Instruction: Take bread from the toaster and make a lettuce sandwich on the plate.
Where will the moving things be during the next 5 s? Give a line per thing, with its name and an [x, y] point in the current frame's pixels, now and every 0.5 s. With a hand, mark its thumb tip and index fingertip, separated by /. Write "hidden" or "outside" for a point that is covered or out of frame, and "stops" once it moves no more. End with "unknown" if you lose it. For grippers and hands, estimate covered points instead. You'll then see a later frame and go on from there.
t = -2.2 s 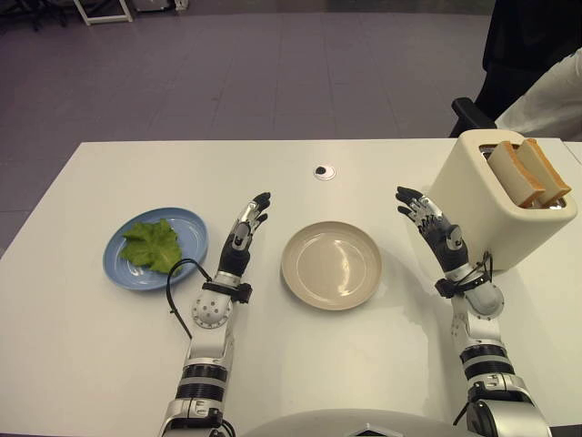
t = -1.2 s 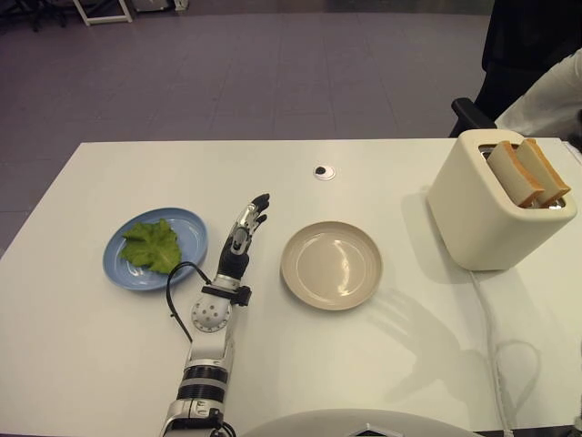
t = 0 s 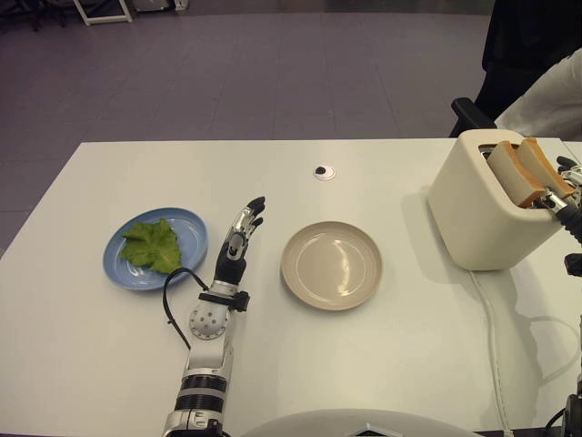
white bread slice: [543, 176] [546, 157] [485, 175] [382, 218] [336, 249] [331, 266] stops
left robot hand: [233, 250]/[263, 198] [233, 250]/[263, 198] [236, 248]/[266, 197] [239, 246]/[270, 196] [241, 245]/[274, 196] [235, 245]/[270, 192] [213, 239]/[232, 182] [167, 239]/[141, 210] [171, 260]/[150, 239] [178, 267]/[150, 244] [166, 270]/[151, 250]
right robot hand: [545, 192]/[562, 173] [565, 172]/[575, 155] [511, 184]/[511, 168] [407, 218]/[397, 200] [356, 251]/[343, 228] [356, 288]/[334, 226] [391, 262]/[368, 199] [408, 250]/[385, 191] [408, 251]/[383, 191] [411, 255]/[382, 192] [415, 256]/[385, 190]

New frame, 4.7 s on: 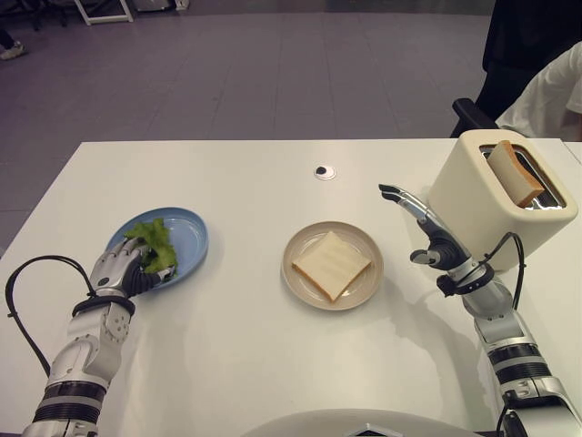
white bread slice: [514, 177] [514, 177] [514, 177] [514, 177] [514, 177] [514, 177] [514, 177] [512, 171] [504, 167] [503, 170] [505, 172]
green lettuce leaf: [150, 245] [147, 248] [194, 212] [321, 240] [334, 251] [342, 258] stops
left robot hand: [174, 269]/[149, 249] [161, 270]/[152, 250] [183, 230]/[176, 207] [300, 244]/[306, 221] [315, 263]/[320, 241] [318, 271]/[322, 242] [300, 262]/[305, 215] [286, 254]/[292, 193] stops
right robot hand: [411, 258]/[382, 193] [418, 255]/[387, 188] [416, 255]/[387, 188] [416, 249]/[386, 182] [410, 249]/[379, 183] [430, 240]/[406, 181] [487, 217]/[486, 176] [525, 194]/[546, 178] [515, 183]/[536, 162] [506, 181]/[517, 159] [510, 181]/[514, 159]

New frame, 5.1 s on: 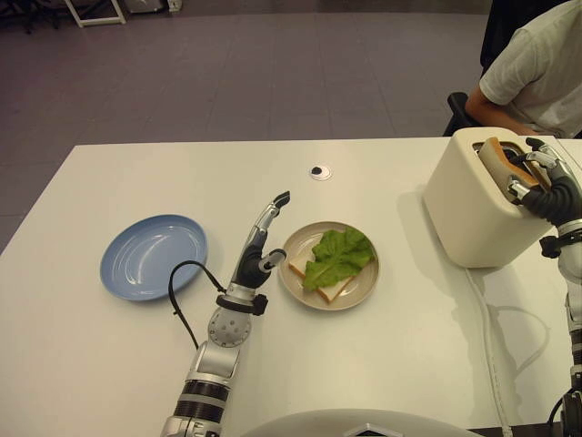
white bread slice: [506, 172] [511, 168] [511, 175] [512, 175] [512, 174] [513, 172] [508, 161] [473, 157] [405, 181] [336, 206] [321, 246]
left robot hand: [283, 253]/[288, 193] [282, 252]/[288, 191] [281, 251]/[287, 189] [279, 253]/[286, 191] [278, 254]/[286, 192] [277, 255]/[284, 192] [275, 255]/[283, 192] [274, 254]/[283, 192] stops
right robot hand: [511, 181]/[514, 159] [527, 154]/[523, 132] [497, 158]/[515, 117] [521, 169]/[538, 132] [520, 179]/[539, 148] [517, 186]/[532, 165] [514, 170]/[528, 150] [482, 158]/[494, 136] [413, 185]/[417, 164] [343, 211]/[339, 193] [328, 263]/[317, 233]

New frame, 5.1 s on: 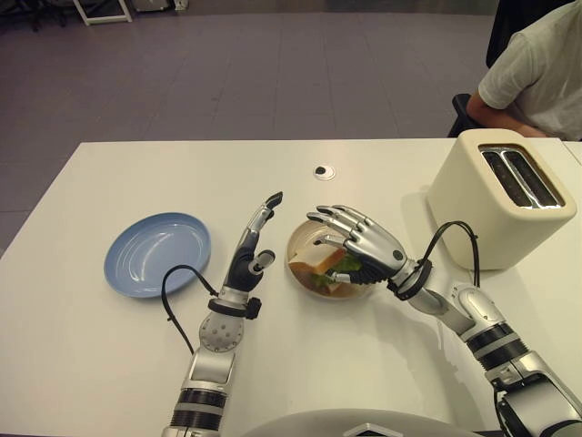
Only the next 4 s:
white bread slice: [331, 260] [331, 262] [331, 262] [331, 262] [331, 262] [331, 257] [332, 232] [327, 222] [327, 222]
white bread slice: [320, 255] [330, 263] [331, 263] [331, 263] [331, 263] [331, 258] [330, 230] [326, 220] [326, 220]
green lettuce leaf: [345, 255] [346, 252] [346, 252] [346, 252] [346, 252] [345, 247] [343, 219] [338, 210] [338, 210]
beige plate: [335, 258] [336, 257] [336, 257] [336, 257] [336, 257] [335, 252] [333, 227] [328, 217] [328, 217]
left robot hand: [270, 255]/[281, 193] [269, 256]/[281, 195] [303, 260]/[307, 214] [298, 287]/[303, 254] [293, 313]/[299, 294] [293, 326]/[299, 317] [314, 283]/[319, 274] [307, 278]/[310, 269] [247, 266]/[278, 216]
right robot hand: [327, 275]/[316, 242] [337, 290]/[320, 229] [386, 245]/[371, 186] [393, 274]/[380, 234] [400, 303]/[390, 283] [399, 319]/[391, 313] [366, 280]/[358, 271] [366, 269]/[356, 249] [446, 243]/[400, 202]

